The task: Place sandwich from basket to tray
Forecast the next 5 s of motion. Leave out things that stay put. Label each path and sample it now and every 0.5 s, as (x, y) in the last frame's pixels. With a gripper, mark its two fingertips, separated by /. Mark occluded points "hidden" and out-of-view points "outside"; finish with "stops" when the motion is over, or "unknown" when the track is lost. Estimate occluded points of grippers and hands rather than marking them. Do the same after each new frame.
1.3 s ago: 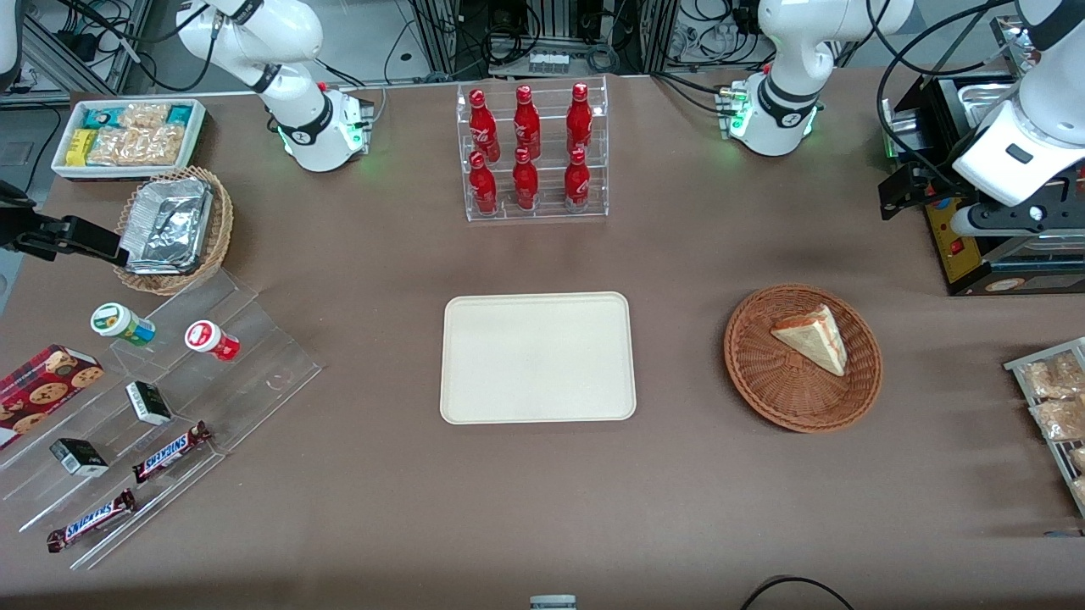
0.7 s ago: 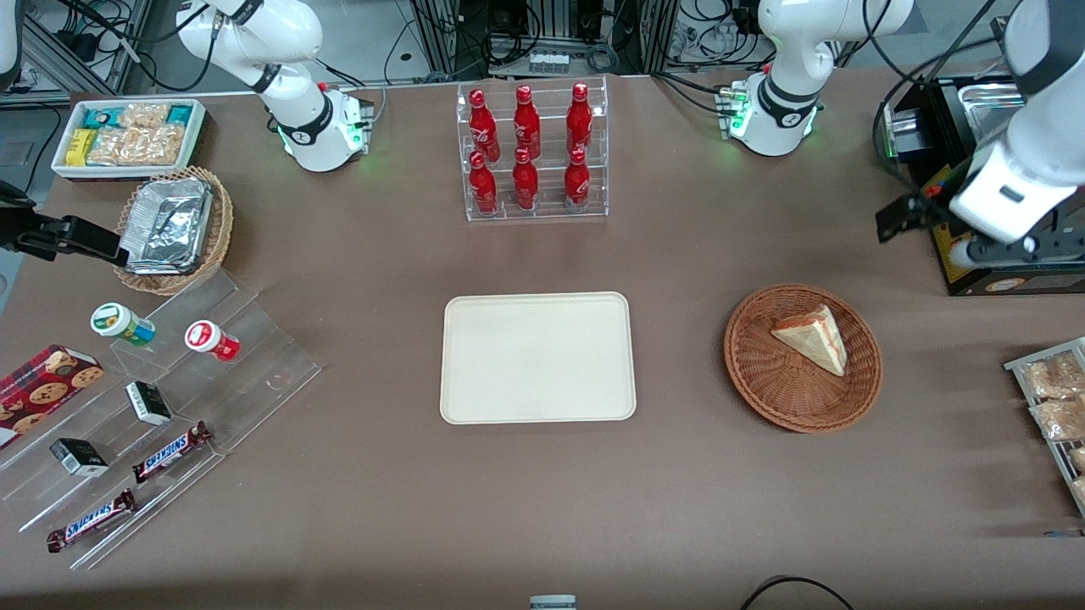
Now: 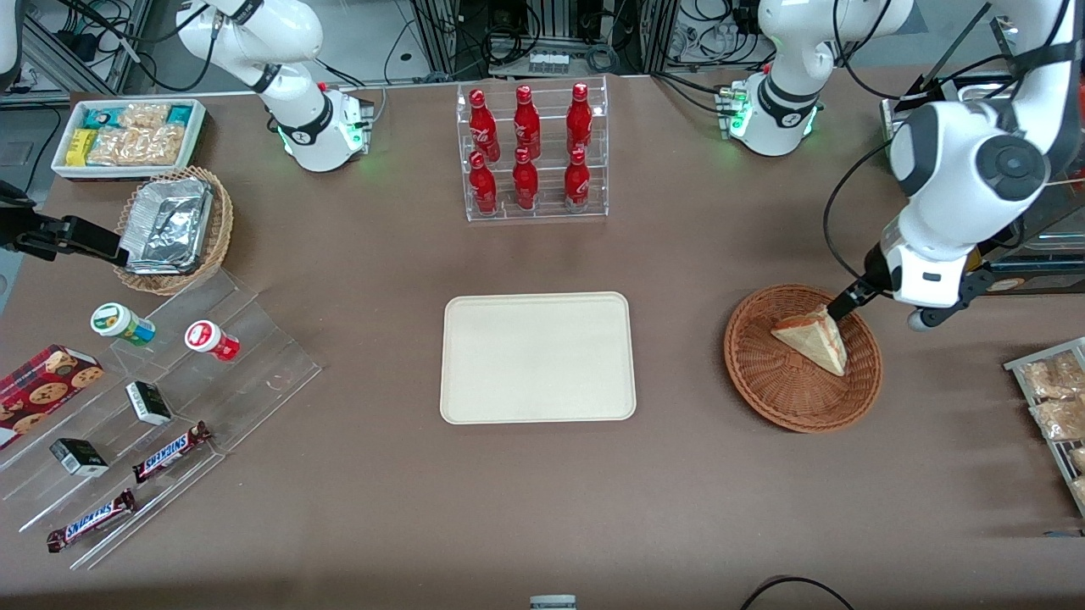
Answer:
triangular sandwich: (814, 337) (814, 337) (814, 337) (814, 337) (814, 337) (818, 335) (812, 325) (731, 323) (648, 330) (568, 338) (545, 341)
gripper: (836, 314)/(874, 286) (829, 326)/(855, 293) (815, 333)/(839, 300) (807, 339)/(829, 306) (809, 333)/(820, 316) (812, 331)/(817, 324) (815, 308)/(821, 302) (739, 303)/(748, 299) (607, 309)/(617, 307) (549, 312)/(558, 312) (542, 324)/(552, 324)

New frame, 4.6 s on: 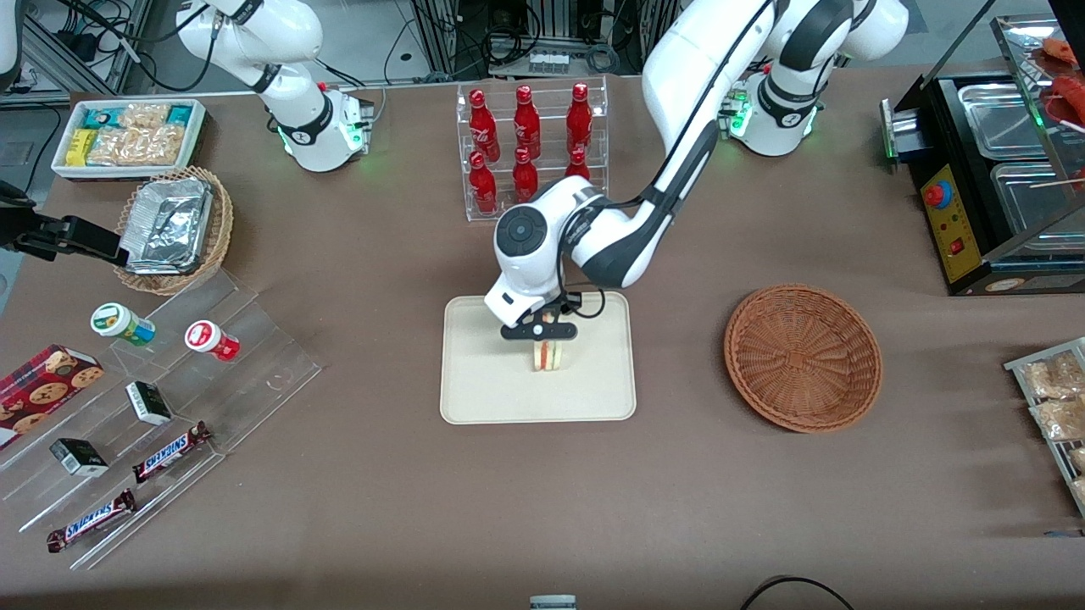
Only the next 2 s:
gripper: (547, 318)/(556, 318) (536, 325)/(554, 325) (563, 304)/(616, 294) (713, 254)/(779, 242) (870, 213)/(940, 209)

